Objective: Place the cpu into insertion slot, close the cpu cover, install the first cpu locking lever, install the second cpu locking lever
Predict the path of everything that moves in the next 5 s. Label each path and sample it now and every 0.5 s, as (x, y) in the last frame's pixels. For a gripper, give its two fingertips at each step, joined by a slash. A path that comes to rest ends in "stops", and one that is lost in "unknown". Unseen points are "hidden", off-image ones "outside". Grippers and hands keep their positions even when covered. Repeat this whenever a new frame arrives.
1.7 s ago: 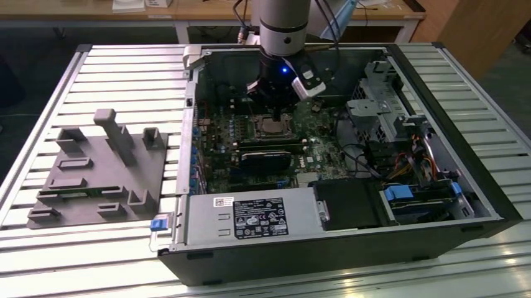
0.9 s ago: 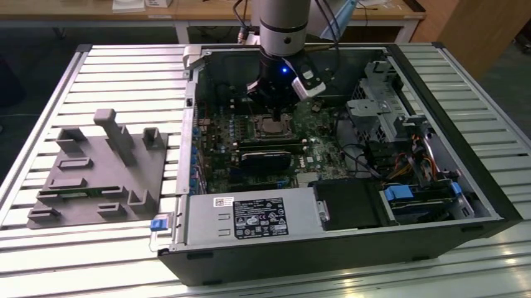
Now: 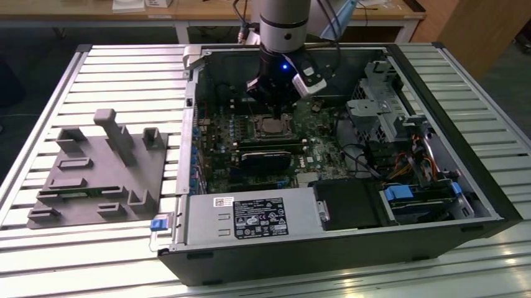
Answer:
gripper: (276, 120)/(276, 120) (276, 119)/(276, 119) (276, 119)/(275, 120) (274, 120)/(273, 120) (270, 120)/(270, 120) (266, 120)/(265, 120) (260, 120)/(260, 120) (254, 121)/(254, 121) (249, 121)/(249, 121) (245, 118)/(245, 118) (242, 113)/(242, 113)

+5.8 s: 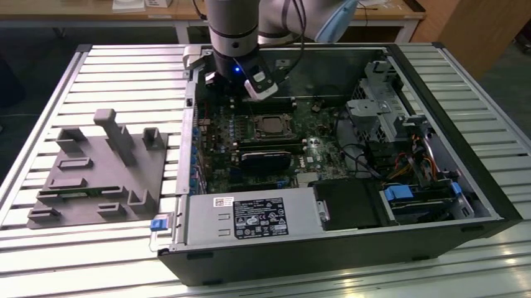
metal cpu locking lever: (251, 106) (252, 105) (259, 107) (268, 109) stops
gripper: (241, 106)/(240, 106) (241, 106)/(241, 106) (245, 106)/(245, 106) (251, 106)/(251, 106) (256, 106)/(256, 106) (261, 105)/(261, 106) (264, 105)/(264, 105) (264, 105)/(264, 105) (266, 107)/(265, 107) (268, 108)/(268, 108) (270, 109)/(270, 109)

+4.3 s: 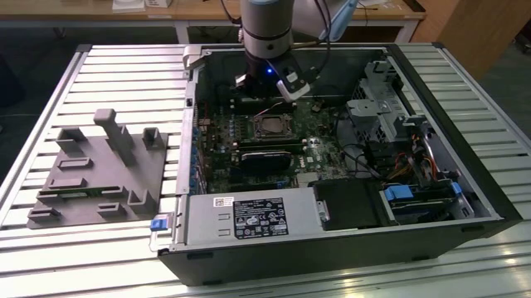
metal cpu locking lever: (291, 126) (290, 125) (287, 125) (285, 125) (281, 126) (275, 129) stops

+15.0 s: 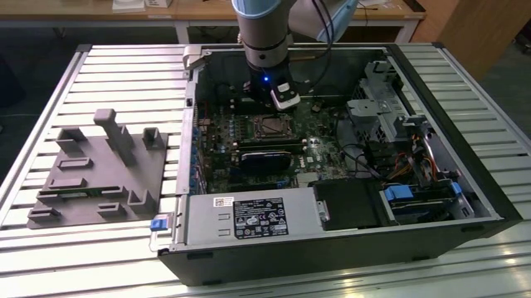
gripper: (275, 114)/(275, 114) (275, 113)/(275, 113) (275, 110)/(275, 110) (275, 109)/(275, 109) (275, 111)/(275, 111) (276, 114)/(275, 114) (275, 118)/(275, 118) (276, 121)/(275, 121) (275, 125)/(275, 125) stops

